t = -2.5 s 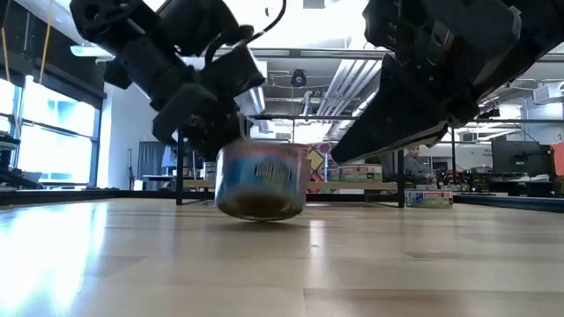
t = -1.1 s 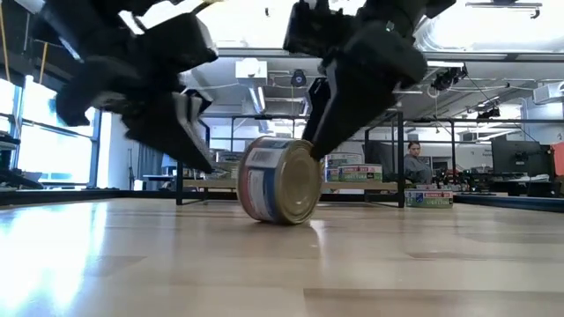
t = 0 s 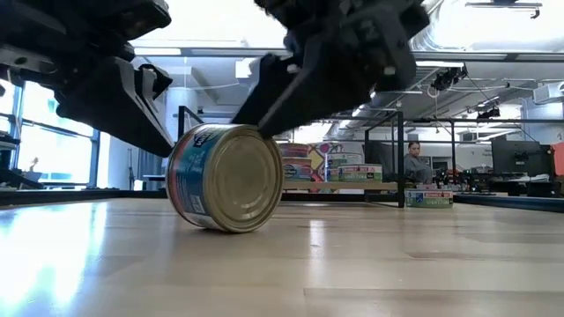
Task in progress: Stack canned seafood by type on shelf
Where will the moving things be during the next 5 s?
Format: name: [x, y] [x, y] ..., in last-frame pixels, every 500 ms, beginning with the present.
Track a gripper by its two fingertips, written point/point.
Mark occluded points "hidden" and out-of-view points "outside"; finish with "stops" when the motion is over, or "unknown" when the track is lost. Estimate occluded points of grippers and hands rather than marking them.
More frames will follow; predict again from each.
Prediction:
blue and red salmon can: [225, 178] [232, 177] [280, 92] [288, 129] [291, 140] [291, 145] stops
robot's left gripper: [172, 154]/[172, 154] [176, 161]/[176, 161] [126, 147]/[126, 147] [92, 151]/[92, 151] [99, 136]/[99, 136] [98, 136]/[98, 136] [100, 134]/[100, 134] [121, 123]/[121, 123] [124, 118]/[124, 118] stops
robot's right gripper: [263, 130]/[233, 130] [238, 142]/[217, 142] [271, 88]/[273, 75] [283, 131]/[284, 119] [282, 140]/[284, 129] [280, 140]/[283, 121] [384, 92]/[380, 103] outside outside outside [466, 189]/[466, 189]

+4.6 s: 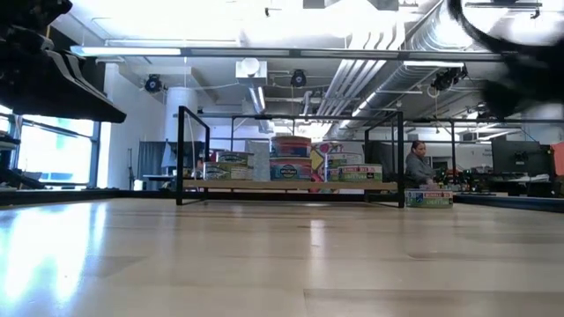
olive green tuna can: hidden hidden hidden [555, 218] [402, 212] [197, 204] [197, 204] [197, 204] [194, 204] [182, 201] [175, 195]
robot's left gripper: [124, 117]/[124, 117] [126, 119]/[126, 119] [127, 118]/[127, 118] [127, 118]/[127, 118] [128, 114]/[128, 114] [159, 126]/[159, 126] [191, 173]/[191, 173] [192, 189]/[192, 189] [184, 194]/[184, 194] [165, 203]/[165, 203] [162, 202]/[162, 202]
robot's right gripper: outside [519, 170]/[519, 170] outside outside [324, 196]/[324, 196] [236, 130]/[236, 130] [285, 151]/[285, 151] [253, 154]/[260, 155] [227, 173]/[242, 165] [221, 169]/[237, 163] [207, 156]/[221, 147]

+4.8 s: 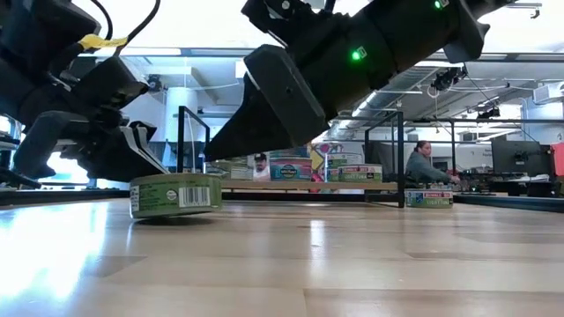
olive green tuna can: [175, 195] [175, 195] [180, 193] [180, 193] [180, 194] [179, 195] [176, 191] [173, 181] [177, 172] [194, 149] [225, 129]
robot's left gripper: [161, 203]/[161, 203] [162, 203]/[162, 203] [167, 202]/[167, 202] [170, 202]/[170, 202] [173, 202]/[173, 202] [172, 203]/[172, 203] [172, 205]/[172, 205] [161, 204]/[161, 204] [162, 202]/[162, 202] [165, 177]/[165, 177] [141, 113]/[141, 113]
robot's right gripper: [209, 154]/[224, 147] [206, 163]/[215, 147] [219, 201]/[208, 156] [202, 203]/[197, 157] [190, 179]/[191, 140] [205, 177]/[209, 137] [215, 208]/[198, 169] [185, 199]/[181, 160] [177, 174]/[178, 157] [213, 125]/[214, 110] [232, 116]/[235, 104]

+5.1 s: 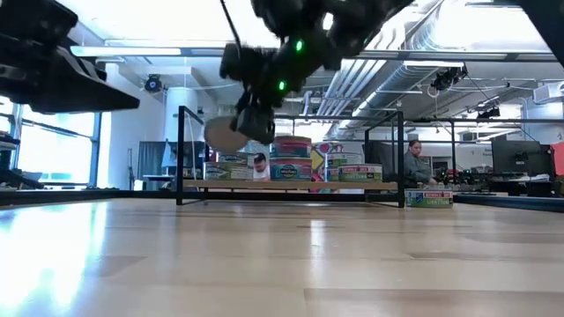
olive green tuna can: [227, 132] [227, 140] [226, 142] [225, 144] [226, 145] [226, 144] [227, 145] [226, 150] [226, 156] stops
robot's right gripper: [232, 123]/[235, 112] [235, 135]/[238, 124] [231, 141]/[235, 130] [233, 148]/[238, 130] [236, 150]/[242, 132] [233, 145]/[239, 130] [236, 145]/[241, 132] [237, 147]/[244, 137] [239, 124]/[245, 116] [418, 127]/[413, 130] [467, 156]/[467, 156]

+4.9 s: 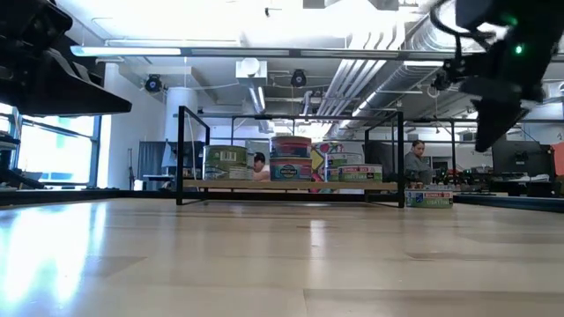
Bumble Bee light tuna can: [429, 199] [428, 199] [427, 199] [431, 200] [414, 205] [289, 208] [284, 208] [285, 207] [286, 207] [285, 207] [292, 208]
robot's left gripper: [127, 107]/[127, 107] [137, 109]/[137, 109] [137, 109]/[137, 109] [137, 109]/[137, 109] [139, 103]/[139, 103] [174, 98]/[174, 98] [248, 128]/[248, 128] [293, 187]/[293, 187] [287, 194]/[287, 194] [282, 200]/[282, 200] [286, 215]/[286, 215]
robot's right gripper: [480, 151]/[481, 150] [436, 174]/[436, 174] [437, 192]/[437, 192] [450, 202]/[450, 202] [454, 205]/[454, 205] [296, 186]/[296, 186] [324, 181]/[324, 181] [335, 177]/[335, 177] [311, 154]/[311, 154] [308, 153]/[307, 139] [310, 205]/[307, 174]

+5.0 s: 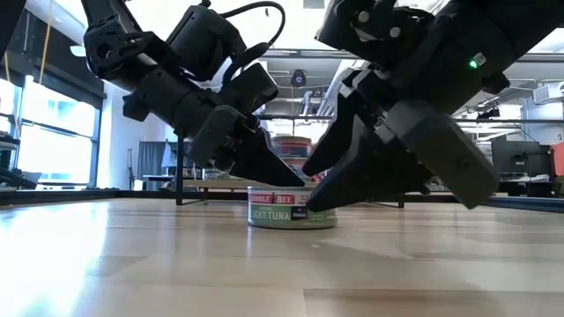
Bumble Bee light tuna can: [292, 208] [292, 206] [307, 186] [323, 196] [326, 200] [325, 201] [295, 206] [288, 207] [288, 207] [277, 207] [262, 207]
robot's left gripper: [286, 215]/[286, 215] [287, 215]/[287, 215] [272, 231]/[272, 231] [267, 219]/[267, 219] [212, 203]/[212, 203] [191, 206]/[191, 206] [208, 175]/[208, 175] [250, 160]/[250, 160] [269, 154]/[269, 154] [264, 191]/[264, 191] [267, 175]/[267, 175]
robot's right gripper: [310, 205]/[307, 174] [311, 186]/[306, 156] [320, 179]/[314, 148] [358, 176]/[360, 149] [333, 171]/[334, 157] [330, 191]/[331, 190] [299, 175]/[299, 175] [333, 174]/[333, 174] [343, 178]/[343, 178] [329, 220]/[329, 220] [319, 197]/[319, 197]

